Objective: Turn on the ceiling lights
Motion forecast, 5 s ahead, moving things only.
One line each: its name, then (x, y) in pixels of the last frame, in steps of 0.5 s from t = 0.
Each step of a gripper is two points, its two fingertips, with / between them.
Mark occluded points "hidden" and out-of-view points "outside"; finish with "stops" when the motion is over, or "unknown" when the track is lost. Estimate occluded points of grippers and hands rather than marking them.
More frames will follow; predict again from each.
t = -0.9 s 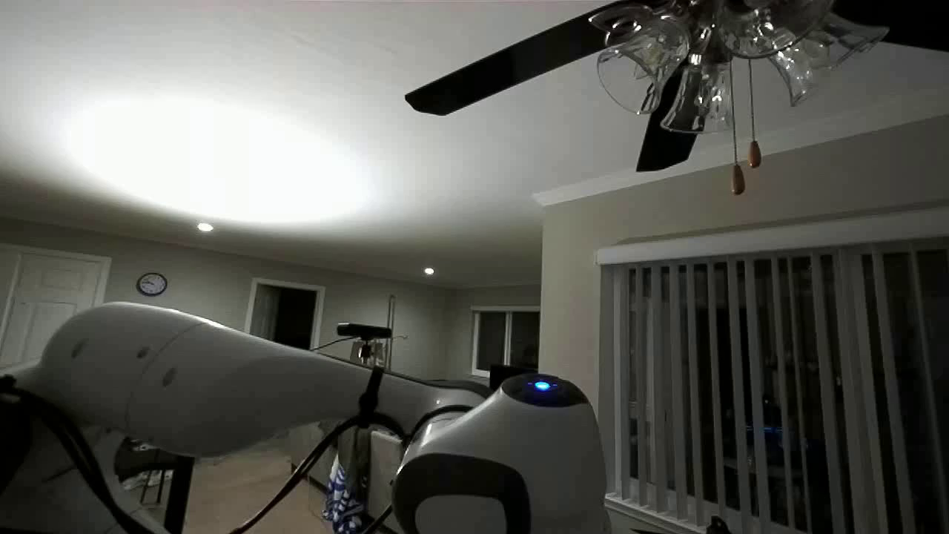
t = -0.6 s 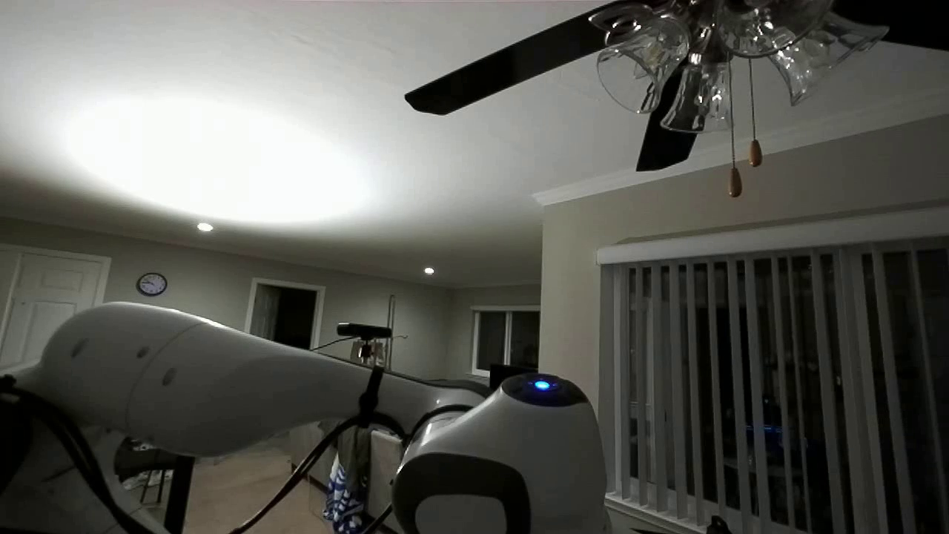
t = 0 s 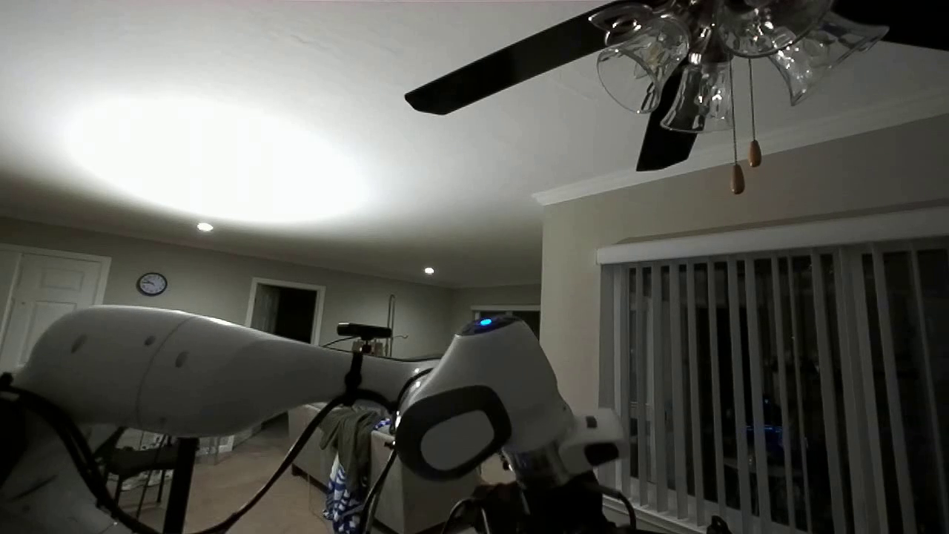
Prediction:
gripper: outside (608, 418)/(563, 424) (600, 349)/(562, 363) (602, 331)/(566, 348) (627, 243)/(603, 271) (661, 195)/(644, 229) (660, 193)/(643, 227) (670, 163)/(661, 199) (686, 185)/(678, 216) (704, 167)/(699, 197) (703, 166)/(698, 196)

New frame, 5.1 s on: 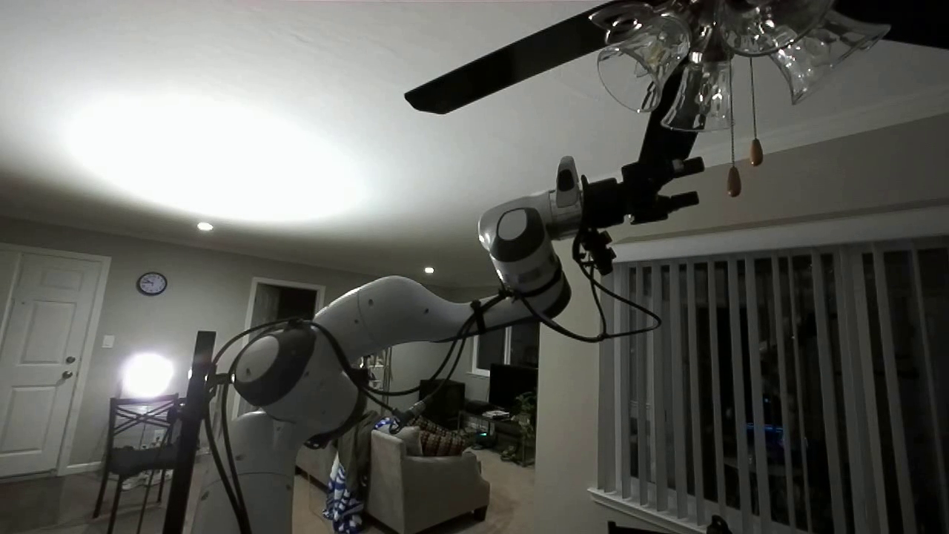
wooden pull-chain knob: (734, 182) (737, 178) (736, 178) (736, 178) (733, 179) (728, 180) (728, 185) (729, 182) (729, 169) (734, 156) (741, 181)
gripper: (703, 166)/(698, 196) (708, 181)/(705, 209) (730, 153)/(735, 181) (751, 145)/(758, 174) (760, 157)/(763, 173) (746, 164)/(746, 169) (749, 167)/(750, 172) (739, 177)/(740, 183) (731, 193)/(732, 206) (704, 193)/(705, 219) (680, 198)/(676, 228)

